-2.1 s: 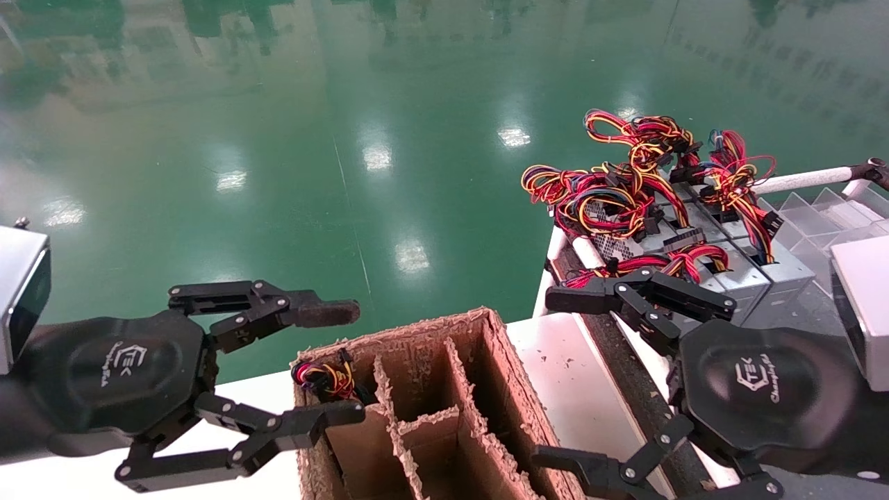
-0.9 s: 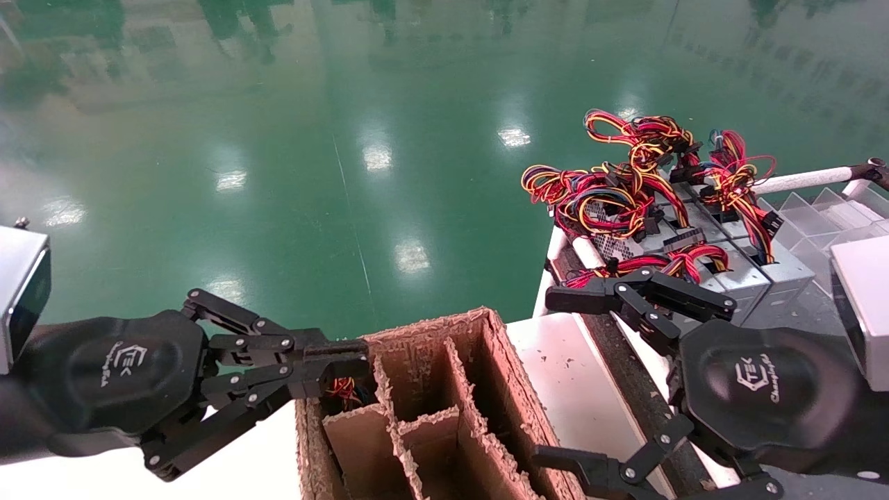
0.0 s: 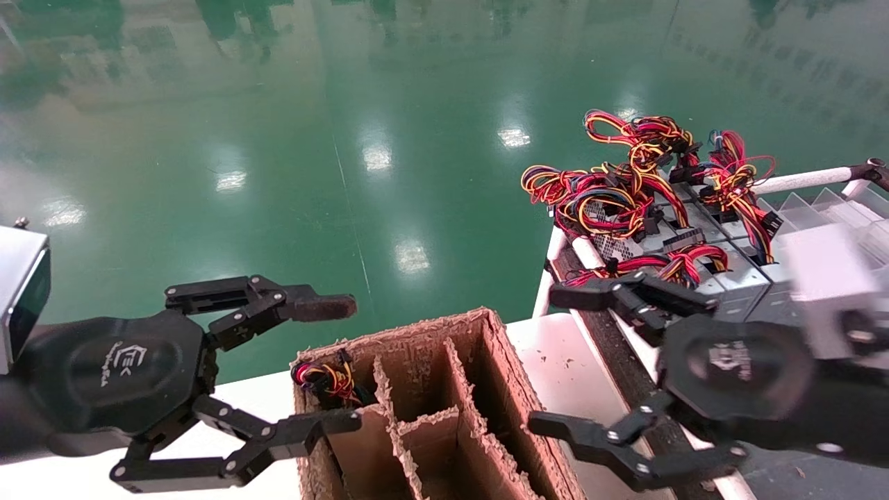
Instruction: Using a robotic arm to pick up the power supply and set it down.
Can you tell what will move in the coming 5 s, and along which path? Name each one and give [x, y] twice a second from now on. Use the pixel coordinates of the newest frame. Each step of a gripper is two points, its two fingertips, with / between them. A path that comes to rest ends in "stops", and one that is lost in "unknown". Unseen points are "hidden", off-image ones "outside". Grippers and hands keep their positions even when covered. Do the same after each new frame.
power supply with cables: [350, 424] [350, 424] [350, 424] [350, 424] [349, 423] [346, 421] [347, 421] [355, 397] [366, 363] [395, 309] [488, 240]
robot's left gripper: [360, 406]/[360, 319] [344, 437]/[347, 299] [337, 447]/[342, 293] stops
robot's right gripper: [524, 417]/[538, 322] [440, 407]/[465, 339] [354, 430]/[384, 366] [314, 427]/[346, 377] [315, 412]/[335, 383] [316, 403]/[323, 394] [320, 397]/[323, 394] [332, 353]/[335, 350] [360, 278]/[362, 275] [406, 197]/[408, 194] [511, 99]/[513, 96]

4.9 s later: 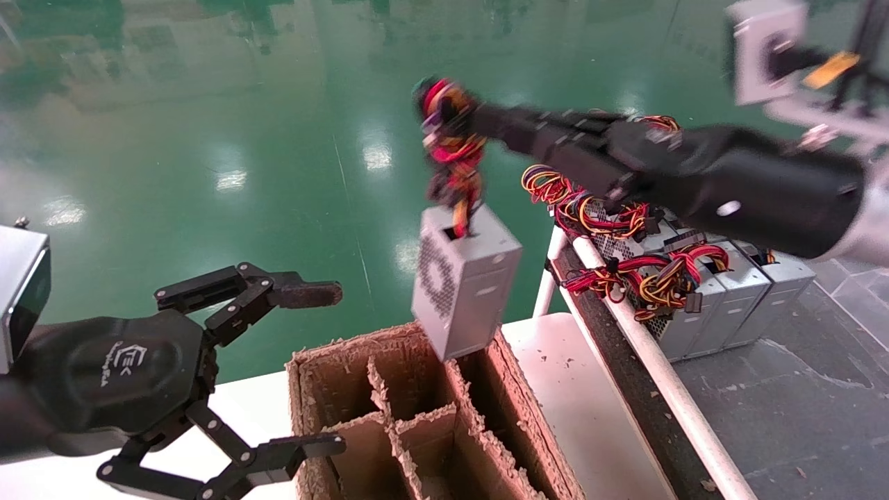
power supply with cables: [463, 257] [591, 171] [736, 144] [827, 192] [842, 282] [782, 326] [718, 331] [710, 353] stops
robot's right gripper: [483, 122]/[485, 119] [653, 1]/outside outside outside outside [875, 224]/[876, 223] [781, 244]/[782, 242] [768, 241]/[772, 237] [732, 242]/[741, 227] [668, 282]/[680, 241] [613, 340]/[623, 266]

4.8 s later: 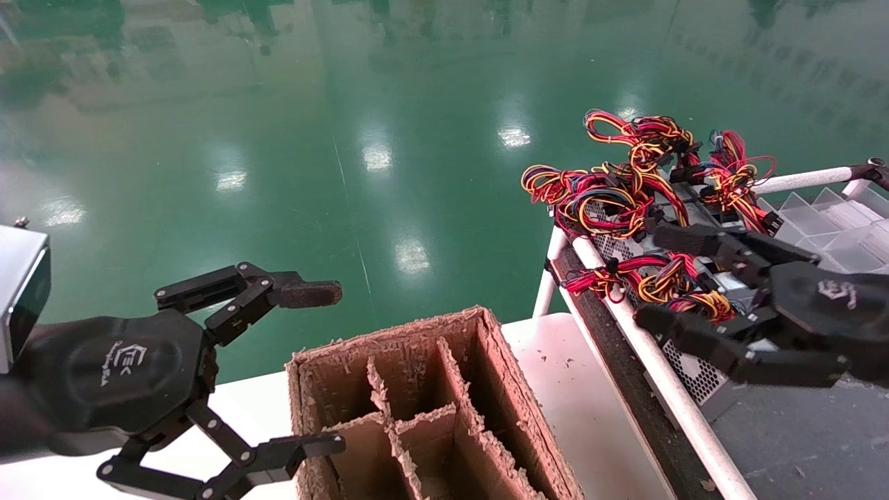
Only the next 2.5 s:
robot's right gripper: [635, 315]/[646, 255] [580, 382]/[589, 289] [536, 456]/[544, 330] stops

